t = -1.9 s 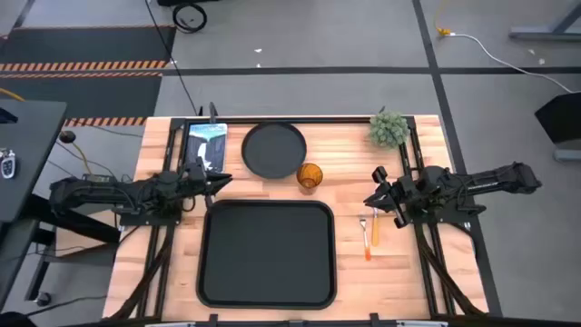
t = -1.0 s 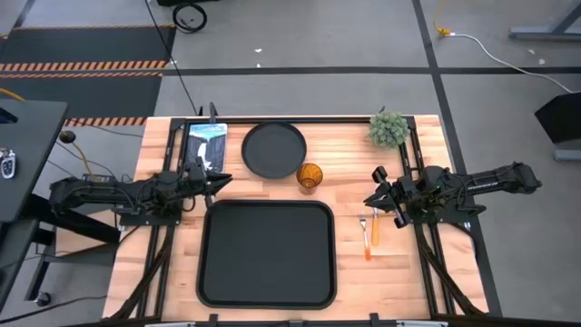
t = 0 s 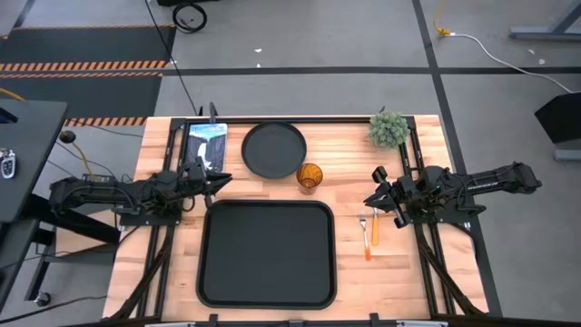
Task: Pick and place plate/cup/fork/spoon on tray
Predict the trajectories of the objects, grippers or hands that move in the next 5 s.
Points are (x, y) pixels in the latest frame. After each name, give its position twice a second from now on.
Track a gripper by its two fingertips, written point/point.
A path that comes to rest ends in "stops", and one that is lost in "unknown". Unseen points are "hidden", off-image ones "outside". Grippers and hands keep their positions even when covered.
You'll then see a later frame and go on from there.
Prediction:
left gripper: (232, 179)/(231, 175) (231, 175)/(231, 172) (252, 190)/(252, 186) (301, 211)/(302, 206) (335, 233)/(339, 224) (352, 240)/(360, 232) (357, 241)/(368, 234) (355, 241)/(368, 234) (355, 238)/(367, 231) (352, 236)/(364, 230) (350, 235)/(362, 228)
right gripper: (363, 202)/(365, 205) (363, 202)/(365, 205) (364, 199)/(366, 203) (367, 191)/(369, 194) (378, 206)/(381, 210) (393, 219)/(397, 222) (403, 226)/(407, 229) stops

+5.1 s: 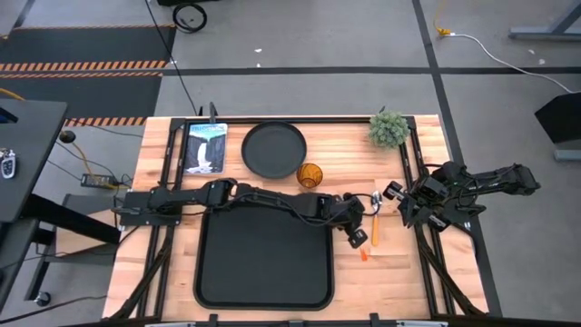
orange-handled fork: (359, 238) (360, 238) (359, 238) (354, 239) (351, 240) (351, 240) (351, 241) (350, 241) (349, 243) (348, 244) (345, 248)
left gripper: (350, 234)/(361, 227) (350, 235)/(363, 231) (348, 237)/(360, 234) (345, 238)/(356, 235) (344, 239)/(353, 236) (344, 239)/(352, 237) (343, 239)/(352, 237) (342, 239)/(350, 238) (341, 240)/(347, 238) (339, 241)/(345, 239) (338, 244)/(344, 242)
right gripper: (403, 224)/(407, 227) (402, 223)/(406, 226) (401, 222)/(405, 224) (401, 222)/(405, 224) (400, 219)/(403, 222) (396, 213)/(399, 217) (392, 208)/(395, 211) (388, 204)/(391, 207) (384, 201)/(387, 205) stops

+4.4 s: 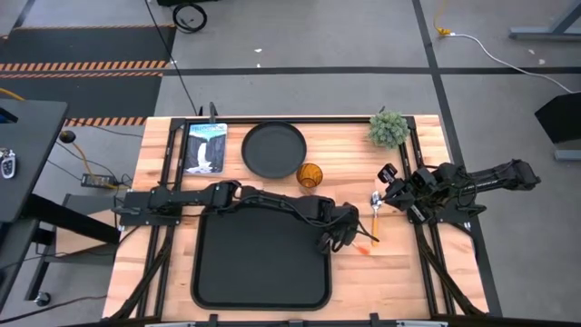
orange-handled fork: (349, 243) (345, 248) (342, 252) stops
left gripper: (340, 241)/(345, 239) (338, 243)/(344, 242) (337, 246)/(343, 244) (334, 248)/(341, 246) (327, 242)/(336, 239) (321, 239)/(331, 235) (308, 231)/(318, 225) (275, 184)/(288, 179) (262, 176)/(275, 171) (249, 167)/(262, 162) (243, 163)/(253, 158)

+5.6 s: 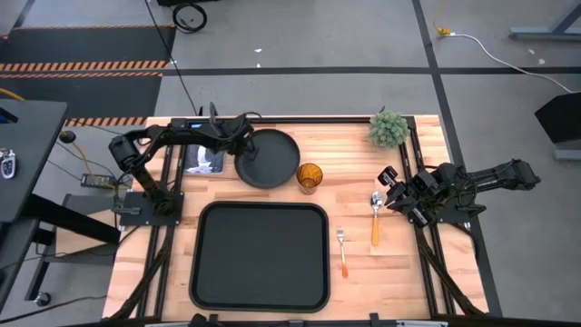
black round plate: (267, 159) (266, 152) (264, 131) (256, 171) (251, 194) (261, 158) (267, 155) stops
left gripper: (248, 159)/(253, 155) (247, 144)/(253, 140) (243, 123)/(251, 119) (242, 154)/(249, 151) (241, 172)/(248, 170) (243, 144)/(250, 141) (252, 144)/(260, 141) (257, 150)/(268, 148) (275, 164)/(286, 160) (294, 178)/(303, 173) (300, 186)/(310, 180)
right gripper: (384, 204)/(387, 208) (384, 204)/(387, 208) (384, 204)/(387, 208) (384, 204)/(387, 208) (384, 204)/(387, 208) (384, 204)/(387, 208) (384, 204)/(387, 208) (383, 205)/(386, 208) (379, 206)/(382, 210) (376, 208)/(378, 212) (373, 202)/(375, 206)

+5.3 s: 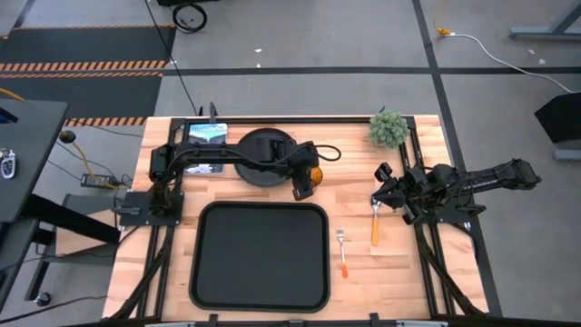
amber plastic cup: (310, 178) (310, 178) (310, 178) (310, 178) (310, 178) (310, 178) (310, 178) (309, 179) (308, 184) (310, 204) (312, 220)
left gripper: (300, 188)/(310, 183) (301, 186)/(311, 181) (301, 183)/(312, 178) (290, 184)/(302, 179) (295, 183)/(306, 176) (299, 183)/(309, 177) (301, 185)/(312, 178) (302, 187)/(310, 182) (304, 190)/(309, 186) (306, 206)/(312, 203) (309, 220)/(316, 216)

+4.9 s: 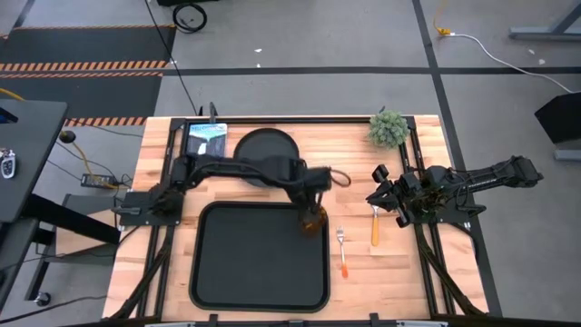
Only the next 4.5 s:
left gripper: (309, 220)/(315, 216) (309, 221)/(317, 217) (309, 221)/(320, 218) (294, 210)/(306, 207) (276, 196)/(288, 192) (260, 183)/(272, 178) (249, 171)/(261, 164) (239, 158)/(250, 150) (243, 157)/(250, 151) (246, 146)/(252, 141)

